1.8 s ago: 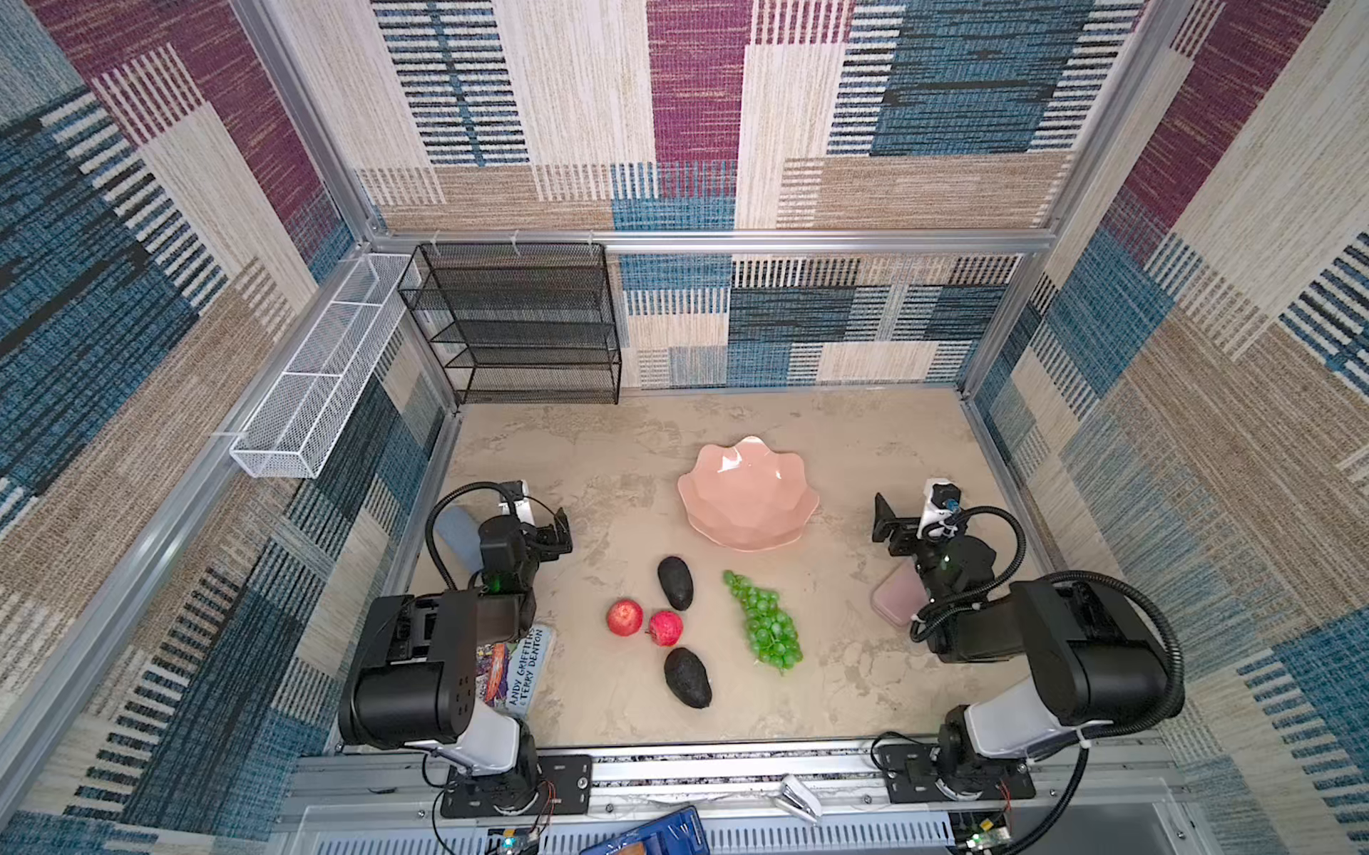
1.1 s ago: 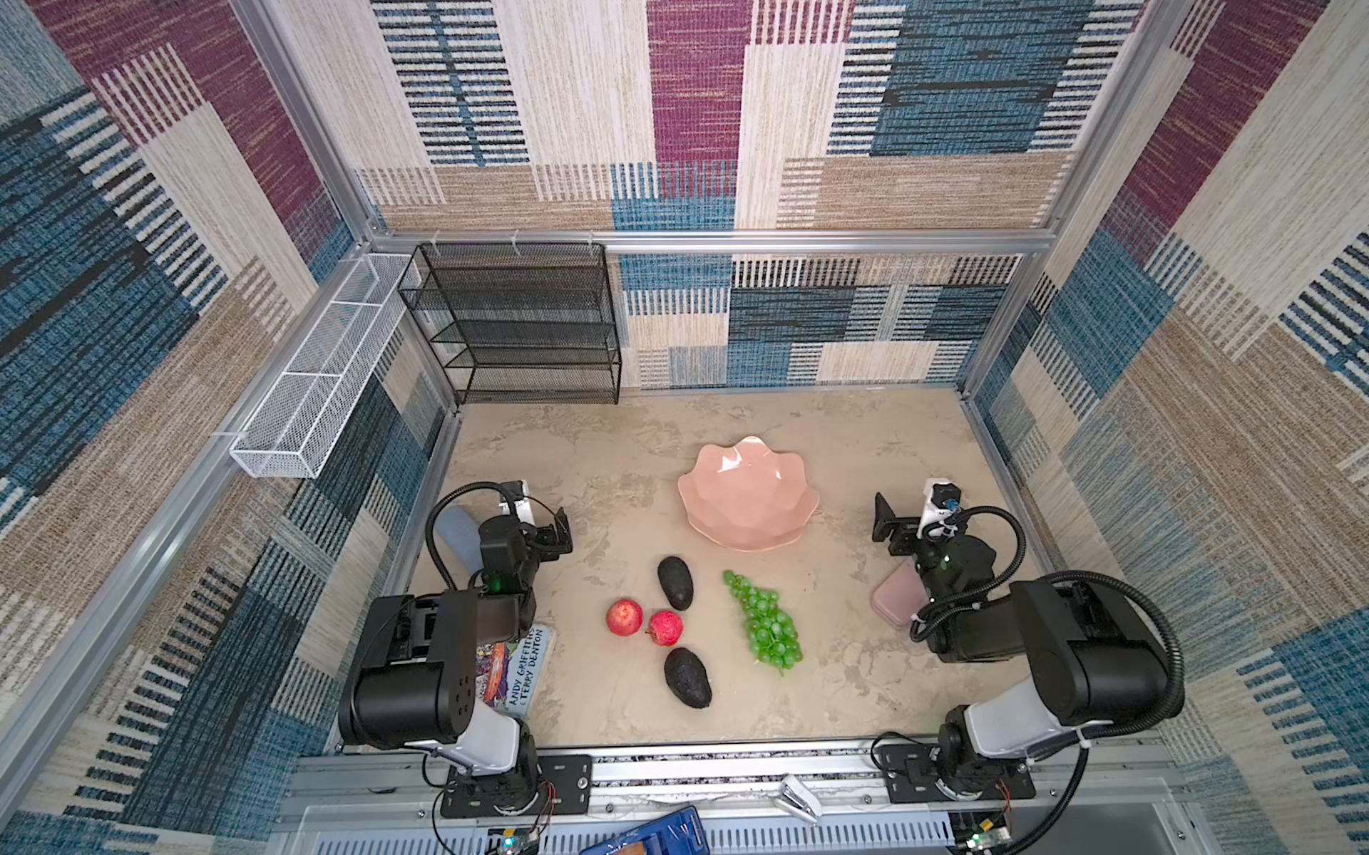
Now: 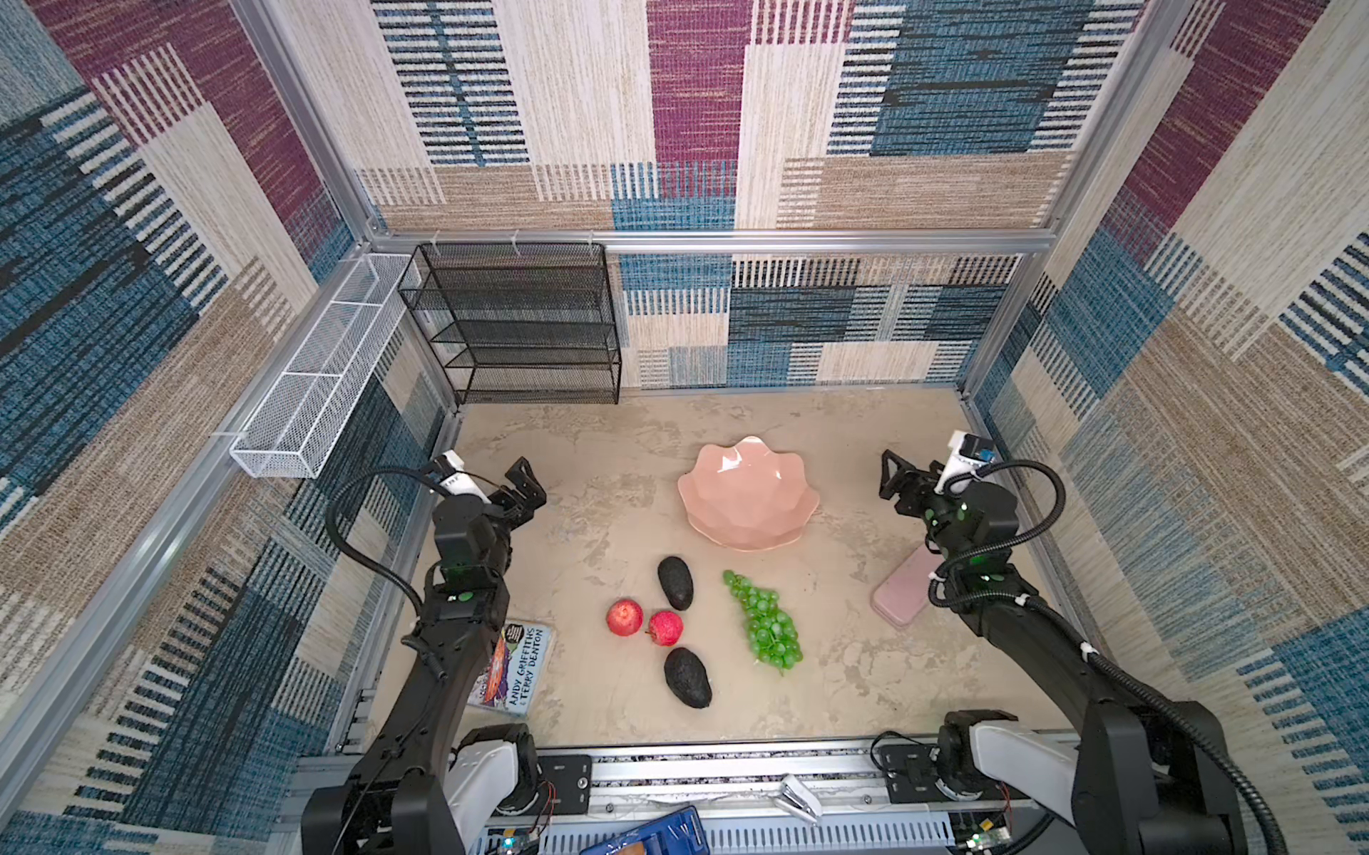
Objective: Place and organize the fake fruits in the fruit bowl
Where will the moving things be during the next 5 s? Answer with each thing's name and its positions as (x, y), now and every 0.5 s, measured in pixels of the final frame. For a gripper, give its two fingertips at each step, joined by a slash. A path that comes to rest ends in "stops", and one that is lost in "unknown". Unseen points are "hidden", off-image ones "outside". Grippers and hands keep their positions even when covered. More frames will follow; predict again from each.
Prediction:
large dark avocado: (687, 678) (687, 678) (690, 677) (710, 638) (740, 535) (738, 487) stops
red apple: (625, 618) (625, 618) (625, 618) (625, 618) (625, 618) (625, 618) (625, 618) (630, 603) (670, 538) (710, 511) (732, 516)
robot's left gripper: (476, 489)/(523, 460) (506, 511)/(547, 482) (503, 520)/(545, 490) (501, 524)/(543, 492) (516, 532)/(556, 504) (561, 592)/(603, 570) (593, 625)/(639, 609) (607, 622)/(637, 611) (654, 537)/(680, 531) (712, 506)/(737, 502) (712, 517)/(747, 512)
robot's right gripper: (883, 453)/(928, 463) (714, 590)/(750, 569) (666, 681)/(702, 650) (686, 669)/(710, 650) (725, 495)/(752, 488) (723, 484)/(749, 477) (718, 461)/(762, 451) (744, 459)/(792, 449) (767, 483)/(814, 475) (790, 500)/(838, 496) (795, 500)/(844, 496)

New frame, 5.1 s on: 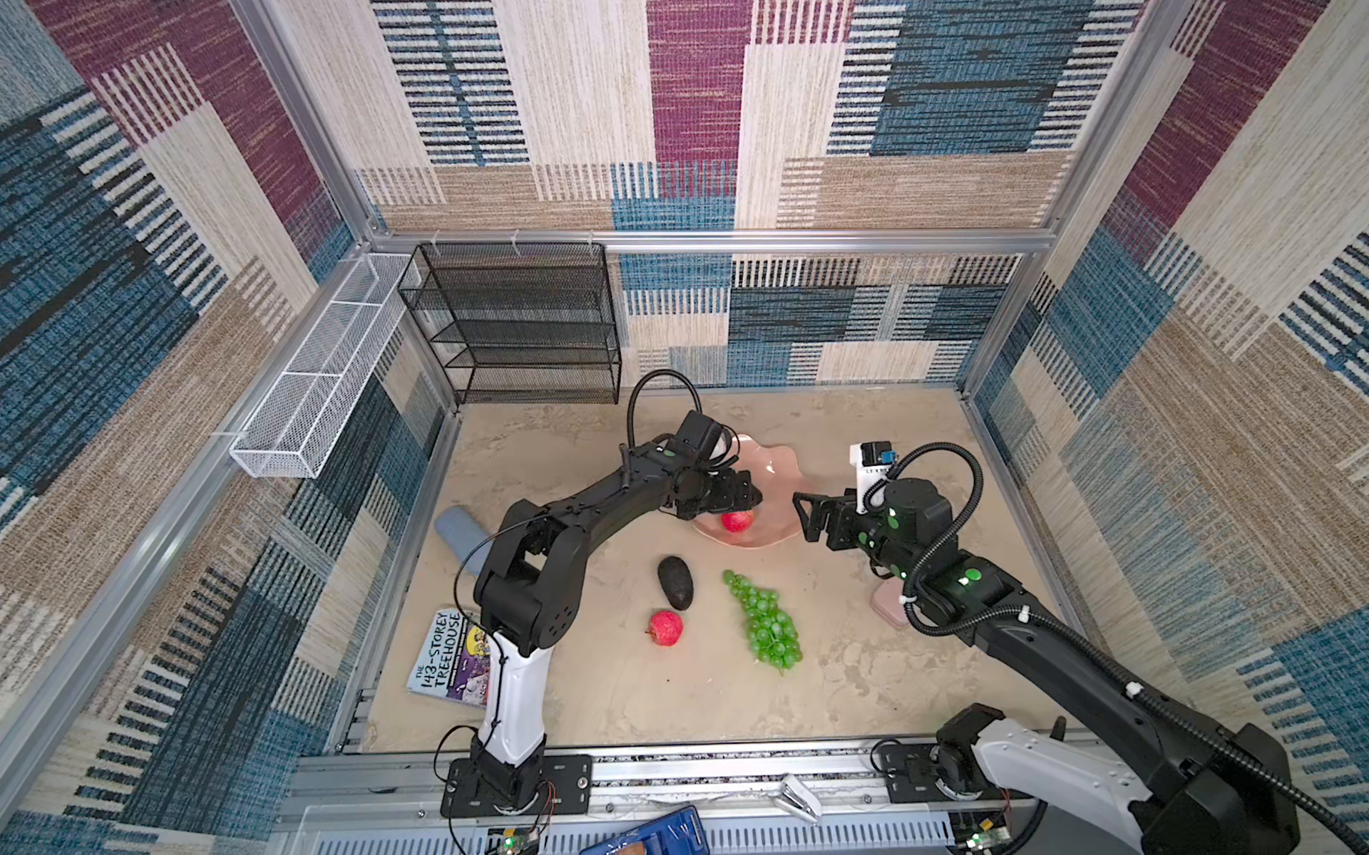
small dark avocado: (676, 581) (676, 581) (676, 581) (682, 551) (752, 473) (772, 476) (763, 490) stops
red pomegranate: (665, 626) (665, 626) (665, 626) (665, 626) (665, 626) (665, 626) (665, 626) (665, 626) (691, 567) (730, 511) (728, 514)
robot's left gripper: (710, 507)/(755, 500) (607, 481)/(660, 468) (525, 564)/(575, 534) (519, 581)/(568, 550) (556, 582)/(604, 557) (622, 604)/(670, 594) (637, 619)/(684, 613) (647, 629)/(683, 625) (672, 574)/(697, 575) (722, 505)/(746, 507) (722, 515)/(746, 516)
robot's right gripper: (794, 498)/(844, 494) (717, 545)/(761, 528) (661, 583)/(702, 563) (656, 574)/(680, 562) (739, 459)/(765, 453) (766, 464)/(790, 460) (756, 453)/(793, 448) (773, 437)/(815, 433) (793, 459)/(838, 458) (813, 490)/(858, 490) (818, 508)/(864, 508)

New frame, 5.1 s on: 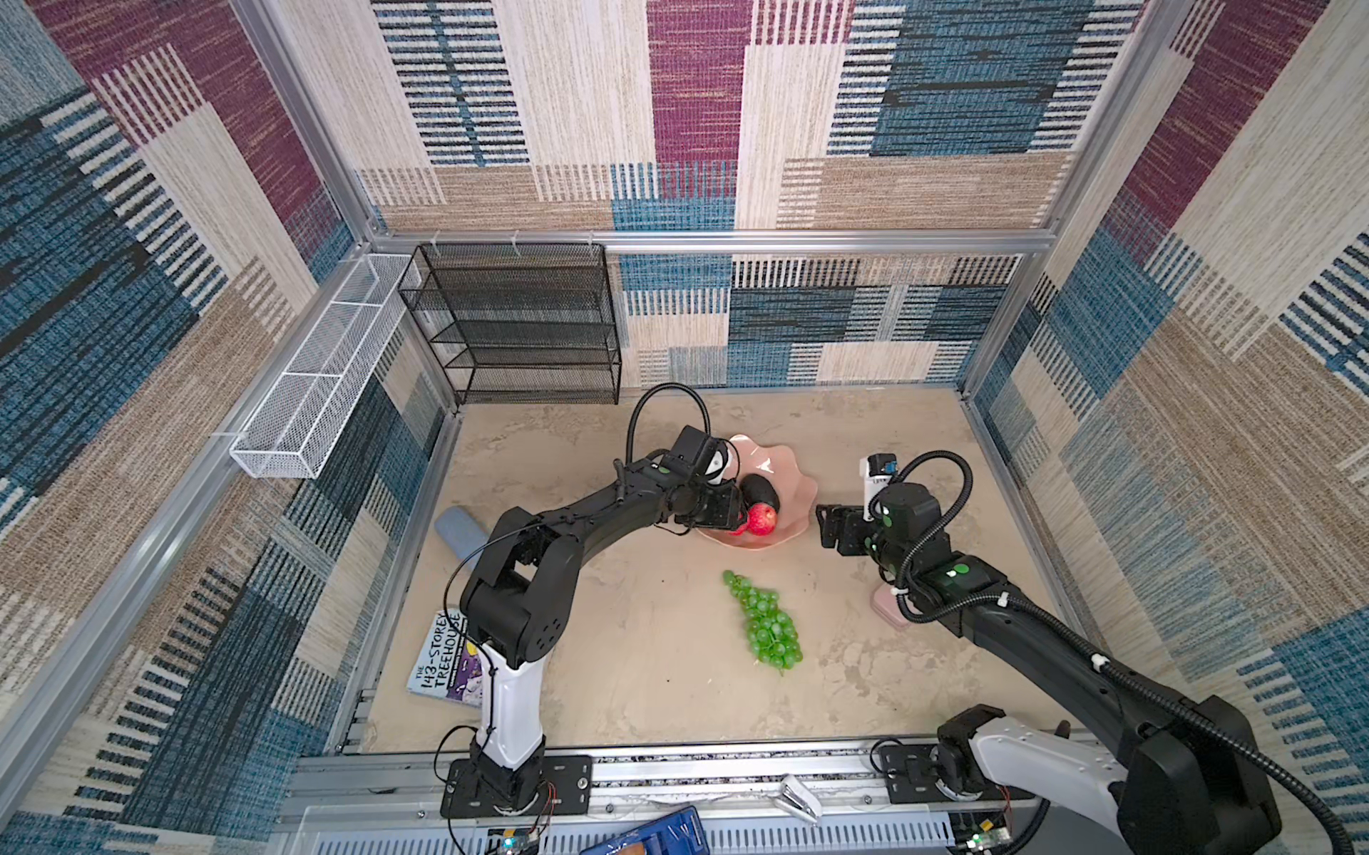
green grape bunch: (764, 620) (764, 620) (764, 620) (767, 618) (772, 616) (783, 552) (774, 502) (751, 494) stops
robot's left gripper: (720, 516)/(747, 518) (714, 491)/(749, 493) (623, 467)/(671, 466) (588, 487)/(638, 482) (571, 489)/(622, 482) (565, 490)/(616, 482) (557, 493)/(609, 484) (548, 500)/(600, 491) (532, 505)/(590, 493) (502, 543)/(560, 536) (506, 529)/(560, 522)
robot's right gripper: (818, 509)/(864, 509) (788, 548)/(830, 538) (754, 628)/(793, 608) (747, 632)/(782, 613) (760, 618)/(778, 608) (771, 550)/(791, 541) (755, 496)/(774, 488) (731, 496)/(765, 480) (740, 469)/(780, 450) (857, 480)/(915, 483) (902, 506)/(962, 517)

